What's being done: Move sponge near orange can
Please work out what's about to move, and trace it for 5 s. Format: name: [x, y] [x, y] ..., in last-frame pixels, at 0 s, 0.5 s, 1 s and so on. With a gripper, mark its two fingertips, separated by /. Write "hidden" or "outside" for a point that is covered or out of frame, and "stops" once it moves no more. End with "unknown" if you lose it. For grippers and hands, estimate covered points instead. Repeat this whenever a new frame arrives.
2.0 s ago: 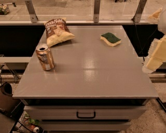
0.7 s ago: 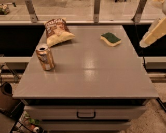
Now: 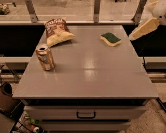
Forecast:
robot gripper: [130, 38]/[145, 7] [123, 38]/[138, 16] [120, 38]/[134, 19] [118, 37]/[132, 21] [116, 37]/[130, 22] [116, 39]/[130, 24] [116, 41]/[130, 26] [113, 45]/[128, 30] [110, 46]/[124, 33] [106, 46]/[120, 35] [105, 46]/[115, 36]

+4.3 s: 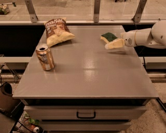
green and yellow sponge: [111, 39] [108, 39] [106, 39] [104, 39] [104, 39] [107, 37] [115, 33] [122, 29] [126, 30] [124, 35] [116, 44]
robot gripper: [106, 47]/[121, 34] [106, 46]/[117, 36] [105, 45]/[113, 37] [104, 44]/[110, 38] [104, 44]/[109, 38] [107, 42]/[113, 36] [116, 38]/[121, 32] [125, 35]/[129, 28] [129, 36]/[133, 28] [128, 42]/[132, 32] [120, 52]/[123, 40]

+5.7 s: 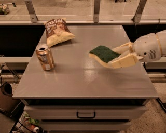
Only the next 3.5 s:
green and yellow sponge: [105, 56] [92, 61] [81, 62] [73, 64] [70, 65] [68, 66] [67, 68] [67, 76]
robot gripper: [109, 65]/[112, 51] [95, 70]/[98, 55] [84, 71]/[87, 57] [76, 73]/[80, 59] [73, 74]/[76, 60] [72, 75]/[75, 61] [72, 76]/[74, 62] [75, 84]/[79, 52]

